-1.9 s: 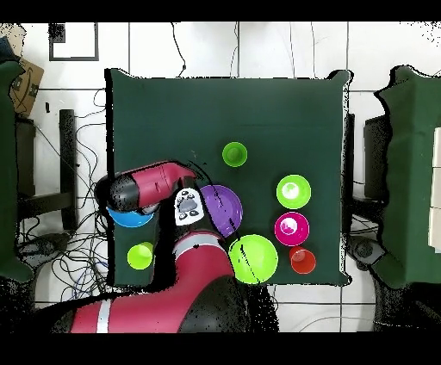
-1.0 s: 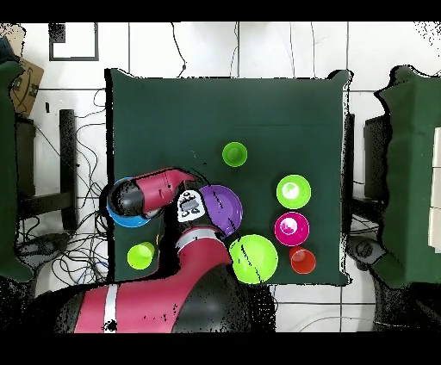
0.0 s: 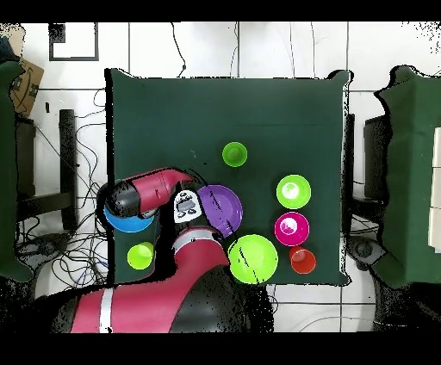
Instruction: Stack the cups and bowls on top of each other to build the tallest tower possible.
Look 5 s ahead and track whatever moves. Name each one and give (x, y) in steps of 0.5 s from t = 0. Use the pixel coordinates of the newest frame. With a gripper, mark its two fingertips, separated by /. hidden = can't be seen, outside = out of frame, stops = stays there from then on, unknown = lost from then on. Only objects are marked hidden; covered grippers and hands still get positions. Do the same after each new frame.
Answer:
blue bowl: (129, 206) (129, 206) (134, 195) (143, 180) (164, 161) (179, 149) (181, 140) (188, 134) (206, 135) (216, 137) (218, 139)
gripper: (148, 197)/(149, 195) (147, 197)/(149, 194) (149, 185)/(149, 185) (159, 168)/(159, 168) (181, 151)/(181, 151) (205, 139)/(205, 139) (205, 128)/(205, 128) (213, 121)/(213, 121) (235, 123)/(235, 123) (239, 125)/(239, 125) (240, 128)/(240, 128)

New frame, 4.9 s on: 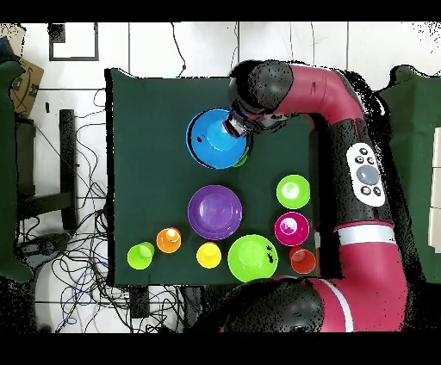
blue bowl: (217, 138) (220, 140) (217, 142) (215, 139) (224, 139) (231, 140) (231, 143) (230, 145) (231, 145) stops
gripper: (239, 127)/(239, 127) (241, 130)/(241, 130) (238, 131)/(238, 131) (235, 128)/(235, 128) (245, 126)/(245, 126) (250, 127)/(250, 127) (248, 131)/(248, 131) (248, 132)/(248, 132) (248, 132)/(248, 132) stops

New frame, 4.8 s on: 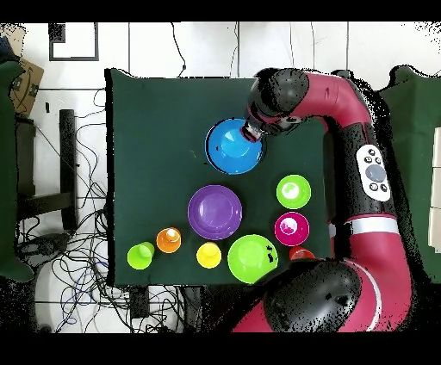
blue bowl: (234, 146) (235, 146) (235, 148) (231, 156) (232, 158) (233, 158) (233, 158) (234, 159) (234, 159) (236, 159) (238, 158)
gripper: (251, 133)/(251, 133) (252, 132)/(252, 132) (252, 135)/(252, 135) (247, 144)/(247, 144) (247, 147)/(247, 147) (249, 147)/(249, 147) stops

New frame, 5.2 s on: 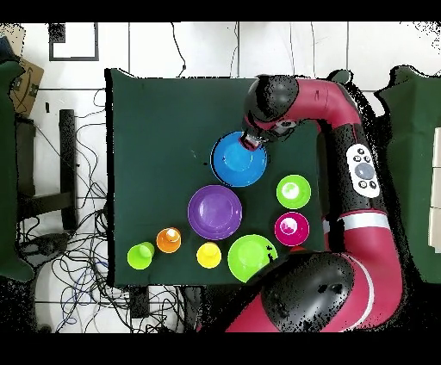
gripper: (251, 144)/(251, 144) (251, 144)/(251, 144) (250, 144)/(250, 144) (249, 143)/(249, 143) (247, 143)/(247, 143) (247, 143)/(247, 143) (247, 142)/(247, 142) (245, 141)/(245, 141) stops

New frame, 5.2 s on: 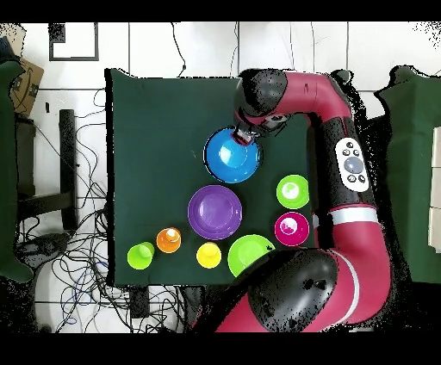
gripper: (244, 139)/(244, 139) (245, 139)/(245, 139) (246, 139)/(246, 139) (246, 140)/(246, 140) (247, 140)/(247, 140) (247, 139)/(247, 139) (246, 139)/(246, 139) (246, 139)/(246, 139) (244, 145)/(250, 134) (247, 145)/(253, 134) (249, 144)/(255, 133)

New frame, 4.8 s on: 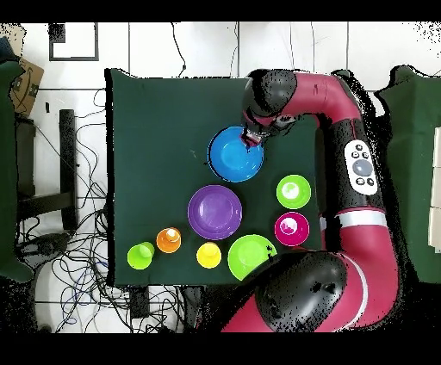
gripper: (249, 145)/(255, 134) (253, 137)/(260, 126) (255, 126)/(262, 113) (243, 119)/(251, 105) (230, 102)/(240, 87) (215, 84)/(225, 68) (201, 65)/(210, 48) (189, 69)/(199, 53) (187, 74)/(197, 59) (190, 74)/(201, 59) (190, 77)/(201, 62)

